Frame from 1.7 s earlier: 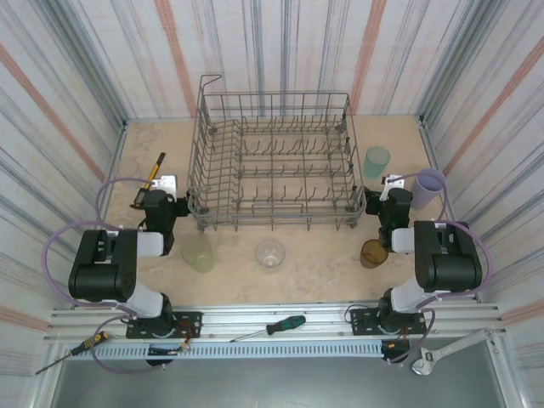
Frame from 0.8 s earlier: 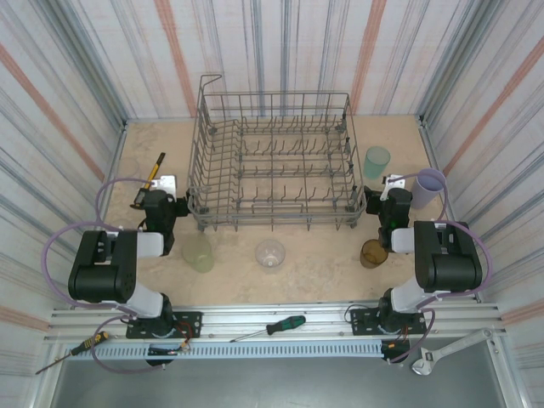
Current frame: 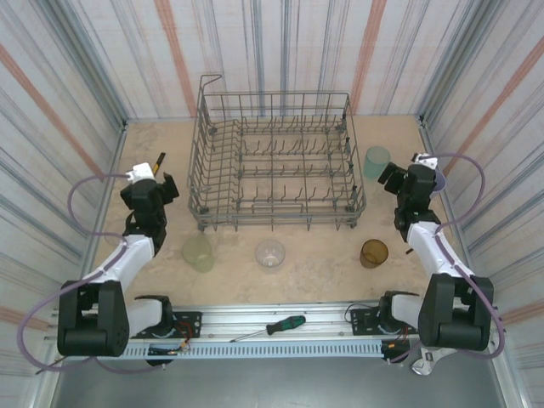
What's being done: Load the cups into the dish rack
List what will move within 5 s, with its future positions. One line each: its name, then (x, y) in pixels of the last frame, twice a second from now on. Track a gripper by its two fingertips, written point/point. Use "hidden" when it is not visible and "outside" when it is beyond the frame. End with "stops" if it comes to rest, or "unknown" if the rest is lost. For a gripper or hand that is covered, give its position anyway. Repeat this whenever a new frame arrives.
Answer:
pale green translucent cup: (198, 253) (198, 253) (198, 253) (198, 253) (198, 253) (200, 251) (204, 244) (208, 237) (214, 228) (222, 217) (232, 195)
robot's left gripper: (134, 185)/(164, 175) (123, 189)/(151, 170) (129, 212)/(158, 191) (146, 239)/(175, 221) (163, 249)/(194, 236) (172, 258)/(193, 249) (184, 253)/(185, 253) (192, 246)/(193, 246) (200, 234)/(201, 234) (206, 223)/(207, 222) (215, 195)/(216, 195)
robot's right gripper: (390, 164)/(419, 176) (385, 170)/(413, 184) (376, 175)/(403, 190) (367, 183)/(393, 197) (365, 184)/(391, 197) (360, 187)/(386, 200) (360, 188)/(387, 201) (361, 188)/(388, 200) (357, 186)/(384, 198) (359, 180)/(385, 192) (351, 179)/(378, 190)

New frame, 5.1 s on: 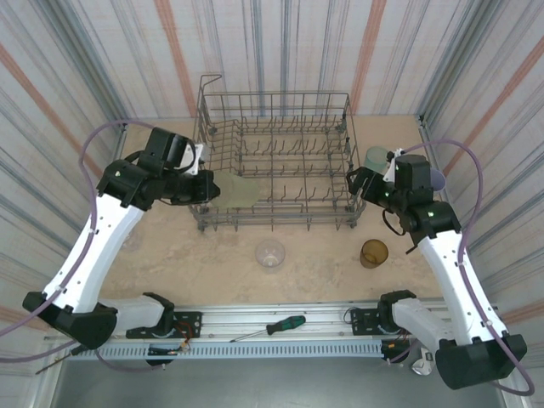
pale green translucent cup: (235, 190) (245, 165) (246, 139) (244, 134) (245, 135) (245, 135) (247, 135) (246, 133) (252, 133) (258, 127) hidden
robot's left gripper: (217, 193)/(218, 193) (232, 170)/(233, 170) (234, 142)/(235, 142) (234, 140)/(234, 140) (233, 140)/(233, 140) (234, 141)/(234, 141) (236, 140)/(236, 139) (237, 138)/(238, 138) (217, 139)/(227, 129) (183, 134)/(202, 123) (168, 143)/(190, 129)
robot's right gripper: (349, 176)/(376, 188) (339, 169)/(365, 181) (324, 163)/(345, 177) (304, 156)/(323, 170) (278, 134)/(290, 151) (262, 126)/(270, 145) (255, 123)/(259, 142) (252, 118)/(252, 133) (257, 119)/(260, 134) (264, 111)/(278, 122) (262, 112)/(282, 116)

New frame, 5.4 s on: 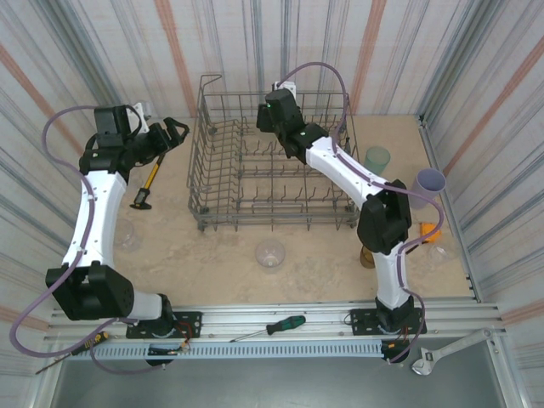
robot's left gripper: (165, 144)/(187, 130) (165, 144)/(187, 129) (167, 145)/(188, 129) (167, 145)/(188, 129) (167, 145)/(188, 129) (163, 145)/(183, 128) (160, 146)/(180, 128) (152, 150)/(175, 132) (149, 154)/(176, 138) (152, 160)/(179, 146) (160, 165)/(188, 152)
robot's right gripper: (262, 109)/(284, 110) (260, 119)/(281, 118) (260, 119)/(281, 119) (258, 127)/(278, 126) (254, 130)/(280, 130) (254, 127)/(282, 127) (254, 116)/(284, 116) (263, 130)/(294, 133) (281, 148)/(313, 150) (312, 159)/(344, 164) (348, 180)/(379, 189)

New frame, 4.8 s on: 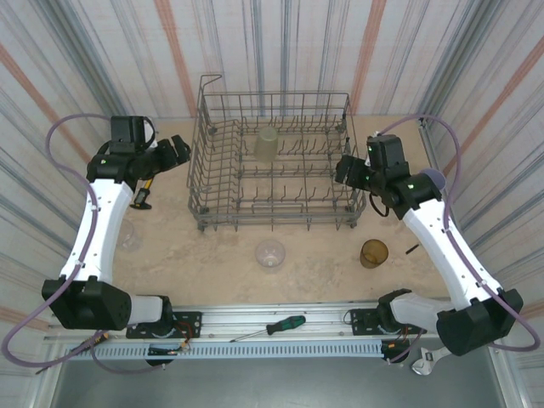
amber translucent cup: (373, 253) (373, 253) (373, 253) (373, 253) (373, 253) (374, 251) (378, 239) (388, 216) hidden hidden (327, 155)
robot's left gripper: (160, 163)/(188, 150) (158, 164)/(187, 152) (159, 170)/(189, 161) (160, 172)/(189, 164) (160, 172)/(189, 164) (160, 173)/(190, 165) (159, 174)/(189, 165) (159, 173)/(188, 165) (160, 170)/(190, 161) (170, 166)/(195, 151) (184, 156)/(205, 138)
robot's right gripper: (338, 167)/(369, 175) (353, 196)/(384, 205) (356, 216)/(387, 227) (353, 236)/(375, 245) (355, 241)/(370, 247) (362, 247)/(363, 247) (367, 235)/(368, 236) (379, 216)/(380, 216) (382, 176)/(384, 176) (351, 156)/(353, 157) (319, 150)/(320, 150)

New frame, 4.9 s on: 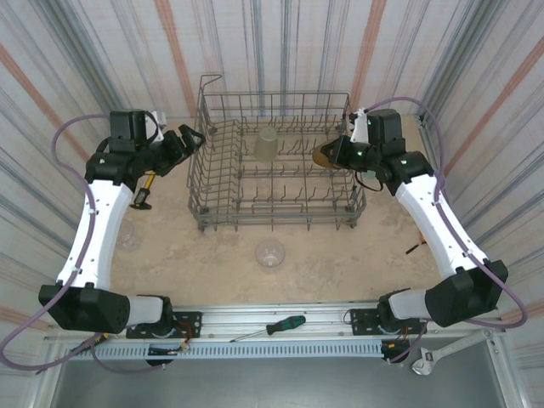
amber translucent cup: (329, 156) (311, 149) (299, 141) (289, 135) (282, 135) (282, 134) (284, 134) (283, 135) (283, 135) (286, 133) (289, 128)
robot's left gripper: (182, 157)/(204, 140) (206, 149)/(224, 128) (236, 145)/(248, 121) (254, 140)/(262, 114) (265, 142)/(272, 119) (268, 134)/(272, 119) (269, 130)/(272, 117) (269, 130)/(273, 111) (270, 132)/(274, 109) (271, 132)/(275, 107) (276, 139)/(280, 113)
robot's right gripper: (322, 150)/(324, 150) (308, 142)/(308, 143) (302, 134)/(302, 135) (291, 128)/(291, 128) (285, 129)/(285, 129) (284, 128)/(284, 129) (286, 127)/(286, 127) (284, 129)/(284, 130) (285, 127)/(285, 128) (288, 126)/(288, 126) (292, 120)/(292, 121)

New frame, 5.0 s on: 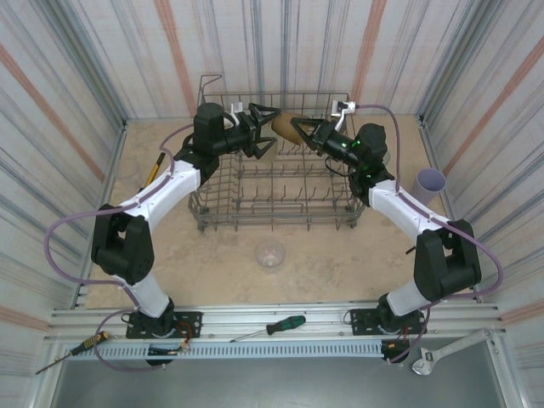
amber translucent cup: (289, 127) (285, 130) (281, 132) (274, 130) (279, 114) (296, 125) (304, 128) (303, 135) (301, 141) (300, 146) (299, 146)
robot's left gripper: (276, 139)/(280, 113) (278, 136)/(280, 117) (279, 136)/(281, 120) (267, 138)/(272, 123) (265, 112)/(277, 102) (284, 118)/(301, 116) (294, 120)/(311, 123) (292, 125)/(309, 129) (293, 133)/(308, 137) (288, 124)/(314, 131) (269, 107)/(299, 111)
robot's right gripper: (292, 120)/(292, 121) (283, 123)/(283, 124) (283, 116)/(283, 122) (295, 117)/(302, 130) (315, 137)/(330, 149) (340, 153)/(359, 164) (348, 161)/(369, 173) (350, 164)/(371, 176) (351, 163)/(372, 175) (353, 162)/(374, 175) (355, 166)/(377, 182)

